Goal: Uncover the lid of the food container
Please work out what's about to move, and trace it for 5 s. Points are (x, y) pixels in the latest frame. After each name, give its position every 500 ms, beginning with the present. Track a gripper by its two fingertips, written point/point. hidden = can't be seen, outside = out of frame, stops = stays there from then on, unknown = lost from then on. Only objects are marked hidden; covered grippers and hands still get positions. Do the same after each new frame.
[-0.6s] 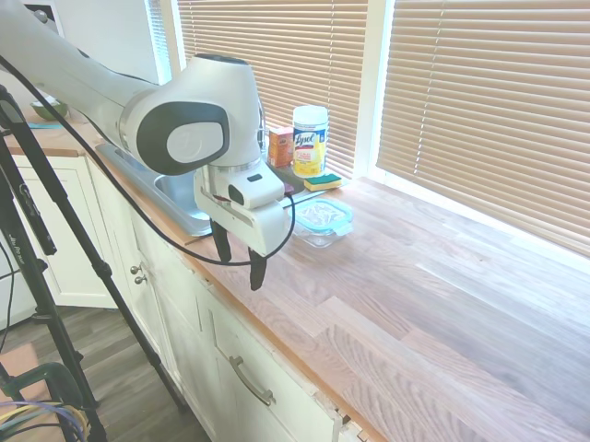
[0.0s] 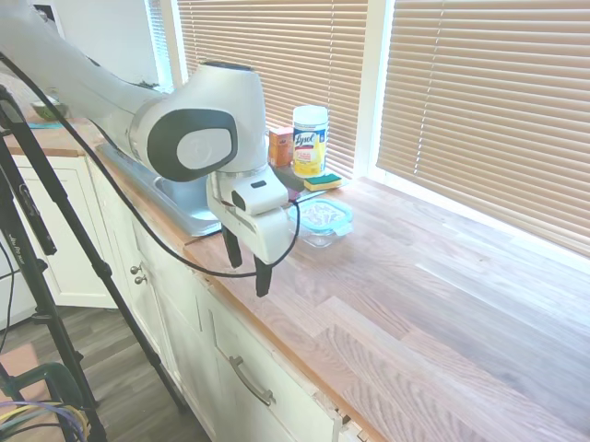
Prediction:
clear lid with teal rim: (320, 215) (320, 215) (320, 215) (320, 215) (320, 215) (320, 215) (320, 215) (320, 215) (317, 206) (313, 196) (304, 190)
gripper: (263, 289)/(241, 265) (302, 266)/(281, 240) (334, 251)/(315, 220) (350, 239)/(335, 207) (347, 241)/(336, 207) (344, 244)/(335, 210) (345, 241)/(338, 211) (341, 233)/(337, 217) (339, 220)/(338, 218) (340, 196)/(340, 196) (315, 165)/(315, 165)

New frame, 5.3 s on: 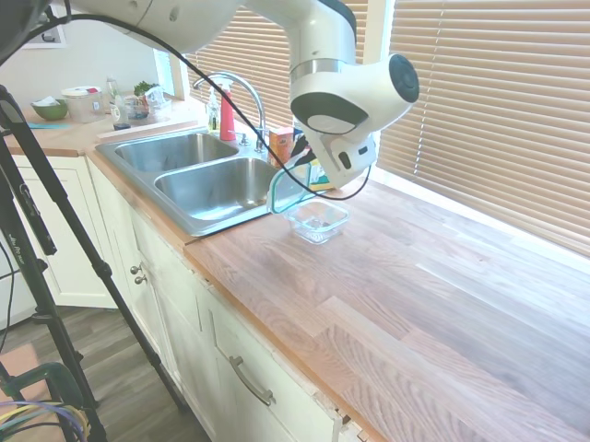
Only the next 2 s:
clear lid with teal rim: (290, 188) (261, 190) (301, 217) (341, 246) (329, 275)
gripper: (295, 160)/(295, 160) (265, 157)/(265, 157) (297, 186)/(297, 186) (354, 208)/(354, 208) (326, 225)/(326, 225)

